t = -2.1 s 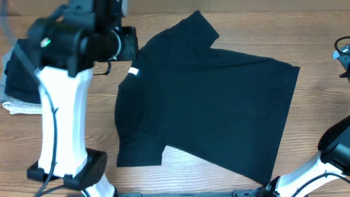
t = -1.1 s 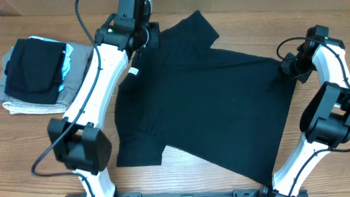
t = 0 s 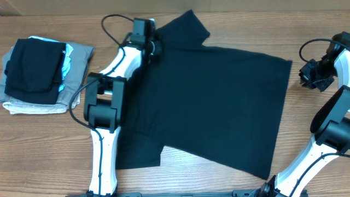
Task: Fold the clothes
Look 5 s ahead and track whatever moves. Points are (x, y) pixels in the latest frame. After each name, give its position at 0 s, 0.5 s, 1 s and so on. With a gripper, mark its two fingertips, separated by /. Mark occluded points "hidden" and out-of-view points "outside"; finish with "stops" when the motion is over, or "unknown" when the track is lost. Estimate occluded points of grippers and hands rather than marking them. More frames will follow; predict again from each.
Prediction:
black t-shirt: (195, 97) (181, 92) stops
robot's left gripper: (156, 45)/(156, 45) (133, 45)/(135, 45) (108, 29)/(120, 24) (93, 85)/(109, 79) (105, 112)/(118, 106) (108, 120)/(121, 114) (108, 120)/(122, 114) (107, 120)/(122, 114) (106, 121)/(124, 114) (105, 121)/(124, 114) (108, 123)/(121, 118)
robot's right gripper: (300, 84)/(302, 85) (290, 80)/(294, 83) (284, 87)/(289, 91) (275, 100)/(283, 106) (255, 136)/(268, 149) (249, 144)/(258, 155) (246, 145)/(256, 158) (244, 146)/(255, 160) (244, 149)/(255, 163) (244, 152)/(256, 166) (249, 158)/(249, 158)

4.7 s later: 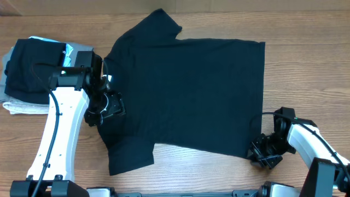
black t-shirt: (179, 92) (179, 92) (179, 92) (179, 92) (179, 92) (179, 91) (178, 88) (177, 86) (178, 79) (179, 77) (179, 76)
robot's left gripper: (106, 121)/(124, 114) (103, 124)/(116, 119) (109, 157)/(123, 149) (111, 170)/(129, 156) (119, 174)/(129, 164) (128, 166)/(128, 166) (124, 170)/(124, 169) (114, 149)/(114, 149) (120, 110)/(120, 110) (127, 88)/(127, 88) (126, 81)/(126, 81)
robot's right gripper: (247, 157)/(252, 163) (249, 158)/(249, 158) (248, 157)/(248, 157) (248, 156)/(249, 157) (248, 156)/(248, 157) (248, 156)/(248, 156) (254, 153)/(254, 153) (262, 131)/(262, 131) (262, 111)/(262, 111) (261, 95)/(261, 95) (260, 90)/(260, 90)

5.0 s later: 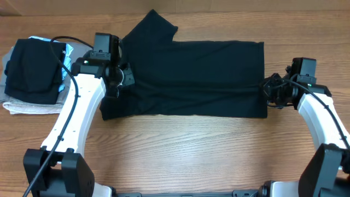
robot's left gripper: (126, 81)/(126, 81) (127, 78)/(128, 78) (129, 78)/(130, 77) (118, 72)/(133, 68) (112, 103)/(124, 100) (100, 121)/(121, 114) (100, 124)/(113, 114) (107, 116)/(110, 114) (107, 114)/(109, 113) (107, 115)/(109, 112) (103, 110)/(105, 109)
robot's right gripper: (260, 90)/(260, 90) (256, 84)/(256, 84) (252, 88)/(253, 89) (250, 81)/(264, 92) (260, 97)/(269, 103) (257, 100)/(270, 107) (257, 101)/(270, 108) (257, 101)/(269, 108) (257, 103)/(272, 111) (260, 111)/(266, 114) (267, 114)/(267, 114)

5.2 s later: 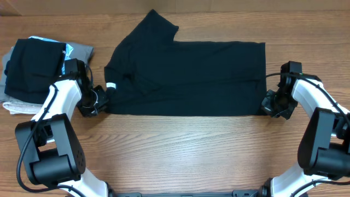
robot's left gripper: (103, 109)/(105, 108) (103, 114)/(106, 112) (97, 121)/(111, 112) (95, 85)/(95, 85) (132, 91)/(132, 91) (131, 97)/(131, 97) (133, 97)/(133, 97) (138, 95)/(139, 95) (143, 99)/(143, 99) (143, 102)/(143, 102) (145, 96)/(145, 96)
robot's right gripper: (268, 114)/(268, 114) (270, 117)/(270, 117) (272, 120)/(275, 121) (269, 90)/(280, 96) (260, 91)/(263, 93) (258, 89)/(259, 90) (256, 90)/(256, 90) stops

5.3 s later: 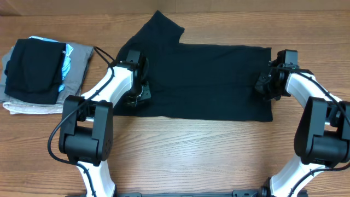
robot's left gripper: (140, 102)/(140, 102) (141, 89)/(141, 89) (153, 93)/(153, 93) (152, 99)/(152, 99) (150, 93)/(150, 93) (150, 83)/(153, 83) (145, 87)/(153, 88) (141, 85)/(152, 85) (145, 85)/(154, 85) (140, 85)/(151, 83) (141, 85)/(153, 81)

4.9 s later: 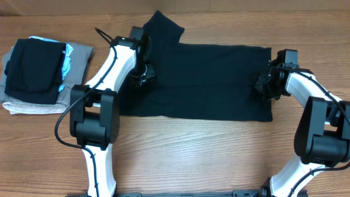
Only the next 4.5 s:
black t-shirt: (186, 78) (186, 78) (186, 78) (186, 78) (186, 78) (186, 78) (186, 78) (186, 84) (186, 91) (186, 98)
robot's left gripper: (141, 85)/(152, 81) (148, 84)/(150, 83) (151, 70)/(152, 69) (154, 62)/(162, 60) (124, 52)/(127, 51) (130, 51)/(131, 51) (134, 61)/(134, 61) (133, 73)/(133, 73) (129, 95)/(129, 95) (125, 83)/(128, 82)
robot's right gripper: (255, 89)/(257, 90) (255, 89)/(257, 90) (255, 89)/(257, 90) (255, 89)/(257, 90) (259, 80)/(264, 82) (265, 66)/(269, 69) (260, 70)/(264, 72) (260, 78)/(263, 80) (265, 97)/(267, 98) (268, 93)/(271, 95)

